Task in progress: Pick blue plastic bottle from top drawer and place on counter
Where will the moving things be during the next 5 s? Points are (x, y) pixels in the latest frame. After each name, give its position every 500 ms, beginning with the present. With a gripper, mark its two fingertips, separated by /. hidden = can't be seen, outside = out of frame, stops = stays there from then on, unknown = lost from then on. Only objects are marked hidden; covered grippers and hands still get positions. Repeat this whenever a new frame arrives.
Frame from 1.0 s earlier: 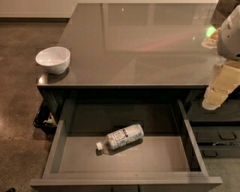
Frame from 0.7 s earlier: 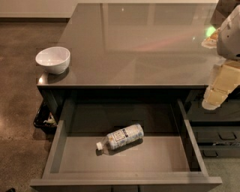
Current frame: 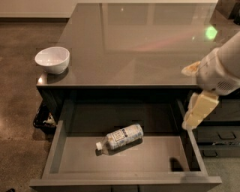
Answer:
robot gripper: (183, 72)/(186, 127) (164, 87)/(168, 137) (155, 91)/(160, 139) (145, 98)/(150, 144) (134, 105)/(141, 149) (124, 109)/(132, 152) (117, 108)/(126, 152) (116, 109)/(125, 153) (117, 111)/(126, 154) (119, 117)/(126, 154) (118, 127)/(121, 148)

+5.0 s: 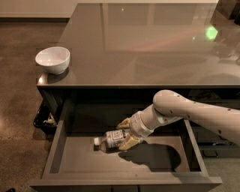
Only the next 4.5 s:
blue-labeled plastic bottle: (120, 138) (121, 134) (121, 124) (118, 110) (117, 106) (119, 84) (123, 66) (126, 56) (125, 49) (125, 49)
robot gripper: (118, 127)/(121, 148) (118, 125)/(121, 143) (120, 114)/(123, 134) (116, 99)/(122, 122) (113, 95)/(120, 118) (115, 72)/(122, 94) (118, 55)/(125, 75) (122, 45)/(127, 65) (123, 40)/(126, 58) (123, 40)/(126, 58)

